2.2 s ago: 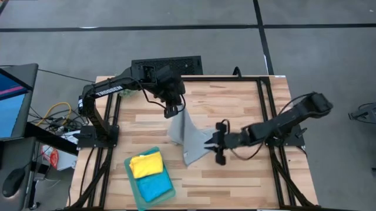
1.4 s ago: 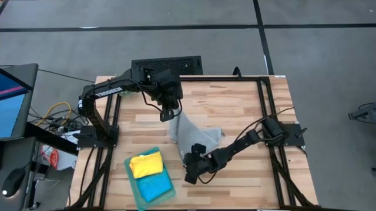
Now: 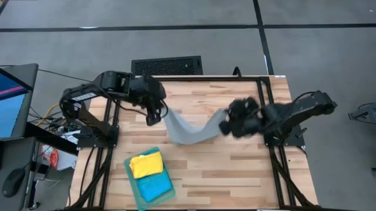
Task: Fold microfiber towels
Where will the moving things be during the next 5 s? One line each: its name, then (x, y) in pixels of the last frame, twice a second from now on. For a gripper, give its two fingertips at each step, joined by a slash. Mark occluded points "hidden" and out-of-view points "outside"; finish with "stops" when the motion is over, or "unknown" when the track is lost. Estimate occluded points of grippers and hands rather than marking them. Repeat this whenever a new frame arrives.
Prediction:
light gray microfiber towel: (194, 128) (204, 81) (200, 70) (196, 107) (195, 114) (194, 111) stops
robot's left gripper: (165, 108)/(165, 108) (165, 57)/(165, 57) (161, 63)/(161, 63) (157, 119)/(157, 119) (155, 121)/(155, 121) (160, 104)/(160, 104) (160, 104)/(160, 104) (161, 103)/(161, 103) (161, 103)/(161, 103) (165, 101)/(165, 102) (162, 95)/(162, 96)
robot's right gripper: (224, 112)/(224, 112) (244, 57)/(244, 57) (242, 67)/(242, 67) (231, 119)/(231, 119) (231, 118)/(231, 118) (234, 99)/(234, 99) (228, 104)/(228, 104) (230, 106)/(230, 106) (235, 109)/(235, 109) (230, 110)/(230, 110) (230, 103)/(230, 103)

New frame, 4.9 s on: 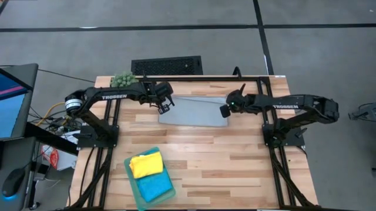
robot's left gripper: (162, 96)/(163, 97) (165, 96)/(166, 97) (165, 95)/(166, 96) (165, 96)/(166, 97) (166, 93)/(168, 97) (172, 118)/(172, 118) (165, 121)/(165, 121) (166, 120)/(166, 121) (166, 120)/(166, 120) (171, 103)/(171, 103) (170, 106)/(170, 106)
robot's right gripper: (230, 105)/(230, 105) (232, 101)/(232, 101) (231, 97)/(232, 97) (230, 98)/(232, 97) (227, 103)/(229, 102) (226, 121)/(227, 120) (230, 123)/(232, 122) (222, 118)/(223, 117) (224, 126)/(225, 125) (224, 109)/(224, 108) (225, 105)/(226, 105)

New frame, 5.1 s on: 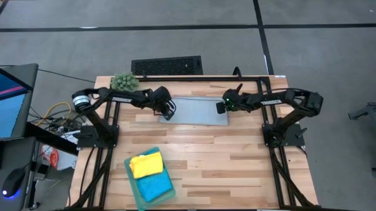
robot's left gripper: (169, 108)/(170, 108) (171, 106)/(171, 106) (170, 106)/(170, 106) (170, 101)/(170, 101) (164, 116)/(164, 116) (161, 119)/(161, 119) (162, 117)/(162, 117) (162, 120)/(162, 120) (161, 122)/(161, 122) (163, 122)/(163, 122) (164, 119)/(164, 119)
robot's right gripper: (226, 105)/(227, 105) (222, 97)/(223, 97) (223, 103)/(223, 103) (222, 97)/(222, 97) (221, 119)/(222, 119) (224, 124)/(225, 124) (223, 125)/(223, 124) (223, 126)/(223, 125) stops

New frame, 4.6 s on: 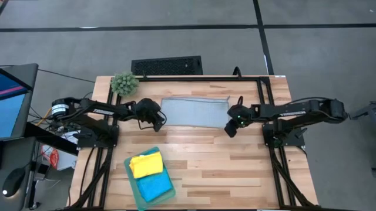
robot's left gripper: (164, 120)/(164, 120) (164, 121)/(164, 122) (163, 122)/(163, 128) (162, 124)/(162, 130) (162, 125)/(162, 126) (163, 124)/(163, 124) (164, 113)/(164, 113) (164, 102)/(164, 102) (165, 100)/(165, 100) (165, 99)/(166, 100) (172, 101)/(173, 103)
robot's right gripper: (227, 125)/(227, 124) (225, 130)/(225, 128) (225, 131)/(226, 124) (226, 132)/(227, 126) (228, 129)/(228, 129) (229, 125)/(229, 125) (230, 112)/(230, 111) (231, 100)/(231, 100) (229, 103)/(229, 102) (230, 102)/(231, 102) (230, 102)/(232, 100)

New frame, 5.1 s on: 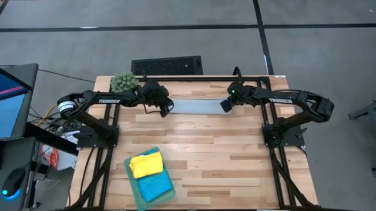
light gray microfiber towel: (197, 107) (197, 107) (197, 107) (198, 108) (198, 109) (199, 110) (199, 110) (196, 110) (192, 111) stops
robot's left gripper: (173, 101)/(173, 103) (172, 104)/(172, 104) (169, 112)/(169, 112) (170, 116)/(170, 116) (171, 120)/(171, 120) (171, 120)/(171, 120) (171, 120)/(171, 120) stops
robot's right gripper: (229, 100)/(231, 99) (224, 101)/(226, 99) (228, 105)/(230, 104) (231, 110)/(233, 109) (234, 105)/(236, 105) (229, 107)/(237, 104) (228, 110)/(233, 108) (226, 105)/(227, 105) (210, 108)/(211, 108) (200, 108)/(201, 108) (199, 108)/(200, 108)

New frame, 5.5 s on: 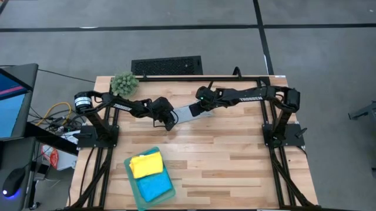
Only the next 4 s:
robot's left gripper: (174, 121)/(174, 121) (174, 121)/(174, 121) (174, 121)/(174, 121) (174, 121)/(174, 121) (176, 123)/(176, 123) (176, 125)/(176, 125) (177, 126)/(177, 126) (177, 127)/(177, 127) (178, 129)/(178, 129)
robot's right gripper: (197, 108)/(199, 107) (195, 109)/(200, 107) (195, 109)/(199, 106) (196, 115)/(199, 112) (191, 113)/(195, 110) (205, 106)/(211, 102) (204, 111)/(211, 106) (207, 110)/(208, 109) (195, 110)/(196, 110)

